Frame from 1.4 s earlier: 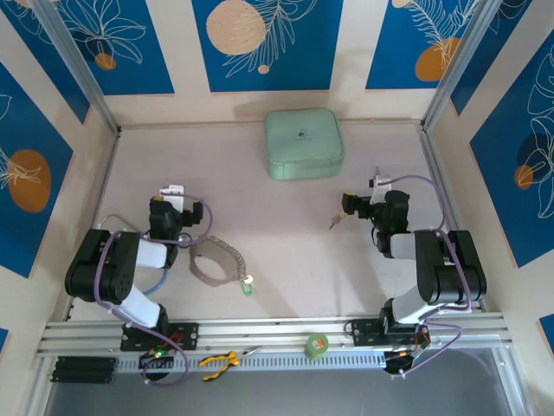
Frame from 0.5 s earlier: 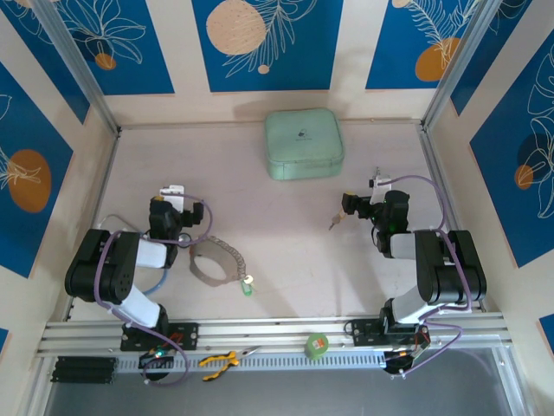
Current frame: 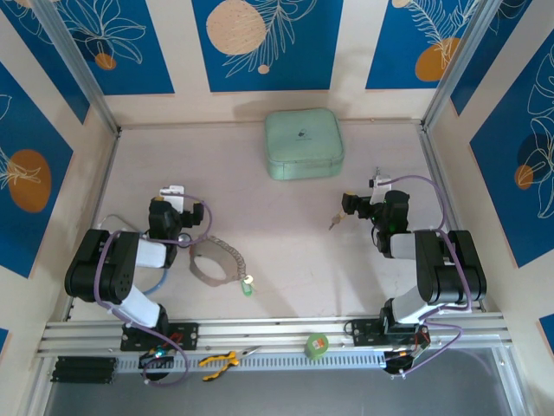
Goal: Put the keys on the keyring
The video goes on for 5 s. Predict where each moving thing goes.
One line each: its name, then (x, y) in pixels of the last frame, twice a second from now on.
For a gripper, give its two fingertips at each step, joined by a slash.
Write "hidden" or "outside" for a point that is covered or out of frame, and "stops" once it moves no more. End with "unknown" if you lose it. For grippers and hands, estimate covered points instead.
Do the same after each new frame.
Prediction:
large metal keyring with tagged keys: (217, 262) (217, 262) (217, 262) (217, 262) (217, 262) (217, 262) (217, 262) (217, 262) (225, 263) (231, 264) (235, 266)
robot's left gripper: (166, 199)/(195, 201) (157, 187)/(189, 188) (163, 188)/(192, 185) (180, 220)/(203, 216) (196, 223)/(213, 225) (200, 231)/(209, 232) (200, 233)/(208, 234) (205, 236)/(206, 236) (212, 232)/(213, 232) (234, 233)/(234, 234) (242, 234)/(242, 234)
robot's right gripper: (349, 193)/(377, 191) (351, 174)/(379, 172) (322, 194)/(344, 198) (292, 222)/(314, 224) (297, 221)/(316, 224) (301, 222)/(320, 226) (302, 222)/(320, 227) (302, 222)/(320, 227) (304, 222)/(322, 226) (306, 225)/(321, 229) (292, 221)/(308, 216)

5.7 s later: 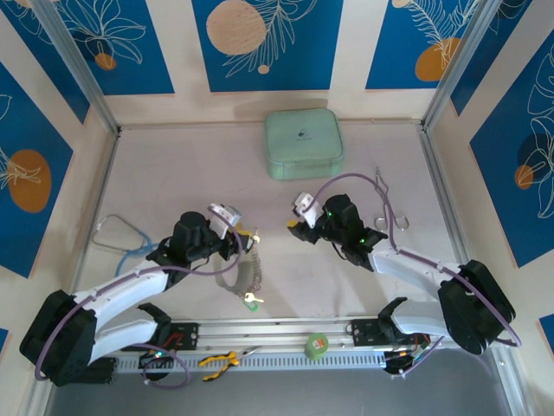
robot's left gripper: (241, 226)/(249, 233) (227, 231)/(239, 232) (224, 235)/(236, 235) (218, 235)/(231, 235) (217, 235)/(229, 235) (217, 236)/(229, 235) (216, 237)/(229, 236) (221, 230)/(231, 233) (242, 250)/(244, 259) (249, 260)/(250, 271) (252, 259)/(253, 268)
robot's right gripper: (291, 221)/(300, 209) (277, 250)/(287, 243) (266, 299)/(265, 284) (265, 282)/(265, 273) (259, 283)/(260, 274) (260, 285)/(261, 276) (259, 280)/(259, 280) (263, 274)/(263, 274) (264, 271)/(264, 271) (261, 267)/(261, 267) (259, 265)/(259, 265)

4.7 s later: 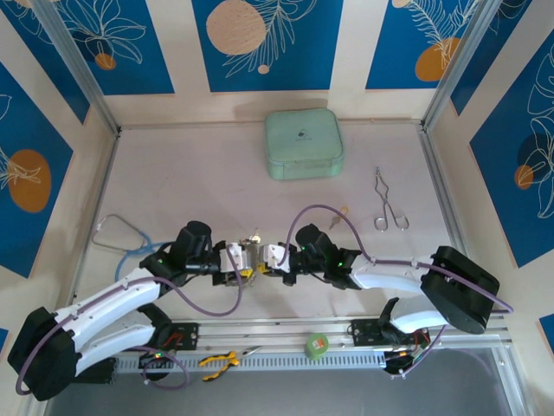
robot's left gripper: (250, 259)/(251, 270) (253, 260)/(253, 266) (251, 260)/(251, 260) (251, 257)/(251, 257) (251, 256)/(251, 257) (253, 260)/(253, 261) stops
robot's right gripper: (260, 266)/(260, 266) (258, 264)/(258, 264) (264, 262)/(266, 252) (269, 259)/(270, 251) (267, 261)/(267, 254) (260, 261)/(260, 258) (259, 262)/(259, 262) (259, 264)/(260, 258) (261, 264)/(262, 258) (262, 261)/(263, 256) (265, 260)/(266, 254)

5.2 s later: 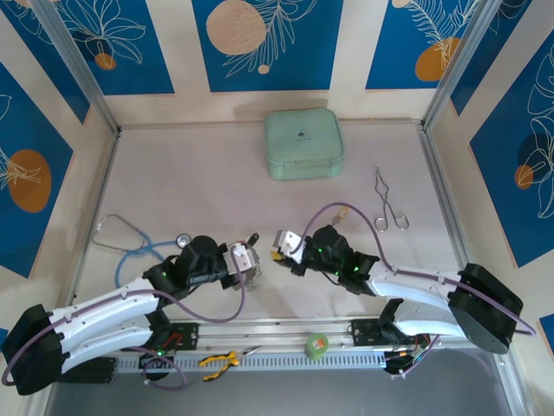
robot's left gripper: (254, 259)/(254, 260) (253, 252)/(254, 253) (257, 253)/(257, 254) (259, 257)/(259, 257) (259, 257)/(260, 257) (259, 257)/(259, 257) (252, 246)/(259, 264) (248, 250)/(252, 262) (255, 267)/(256, 276) (257, 268)/(258, 275) (257, 269)/(257, 269)
robot's right gripper: (273, 252)/(275, 245) (290, 225)/(293, 223) (274, 278)/(274, 269) (268, 279)/(268, 269) (267, 280)/(267, 272) (266, 274)/(266, 274) (267, 270)/(267, 270) (266, 268)/(266, 268) (264, 270)/(264, 269) (263, 273)/(263, 272) (264, 274)/(264, 263)

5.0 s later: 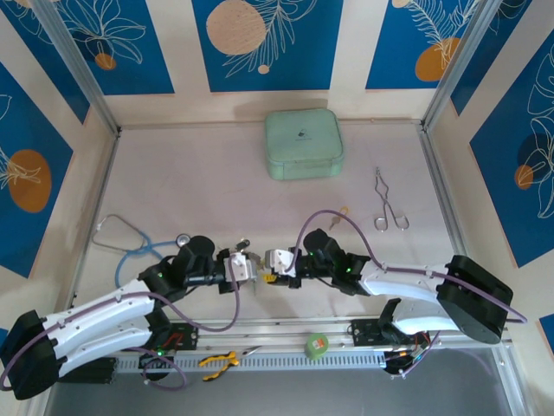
large metal keyring with tagged keys: (243, 268) (241, 258) (235, 258) (228, 260) (230, 262) (233, 264) (233, 263) (234, 261) (235, 261) stops
robot's left gripper: (257, 268)/(257, 269) (250, 230)/(250, 230) (240, 239)/(240, 239) (239, 250)/(239, 250) (234, 256)/(234, 256) (235, 255)/(235, 255) (237, 249)/(238, 249) (238, 247)/(239, 246) (239, 246)/(239, 245) (238, 246)/(239, 245) (201, 214)/(219, 207)
robot's right gripper: (264, 273)/(264, 263) (269, 267)/(270, 258) (243, 263)/(245, 256) (243, 251)/(245, 241) (247, 257)/(248, 248) (246, 255)/(248, 246) (258, 251)/(260, 244) (245, 251)/(247, 242) (242, 250)/(243, 243) (239, 246)/(240, 245) (245, 240)/(245, 240)

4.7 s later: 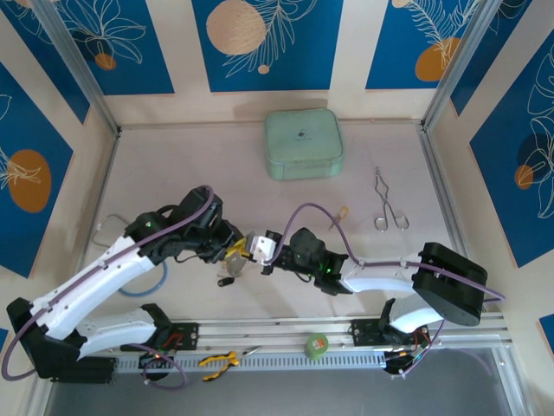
large metal keyring with tagged keys: (236, 260) (240, 261) (244, 263) (248, 264) (248, 265) (248, 265) (249, 265) (255, 260) (286, 237) (311, 228) (336, 222)
robot's left gripper: (235, 245)/(240, 240) (205, 214)/(221, 220) (240, 242)/(243, 252) (249, 252)/(250, 255) (250, 254)/(250, 255) (249, 254)/(250, 257) (245, 250)/(246, 260) (241, 250)/(243, 258) (233, 224)/(236, 227) (265, 209)/(271, 213) (320, 213)/(327, 216)
robot's right gripper: (239, 244)/(239, 244) (249, 239)/(249, 239) (255, 250)/(255, 250) (254, 254)/(254, 253) (253, 258)/(253, 253) (253, 255)/(253, 255) (252, 258)/(252, 257) (260, 255)/(260, 255) (290, 219)/(290, 219) (343, 198)/(343, 198) (379, 192)/(379, 192)

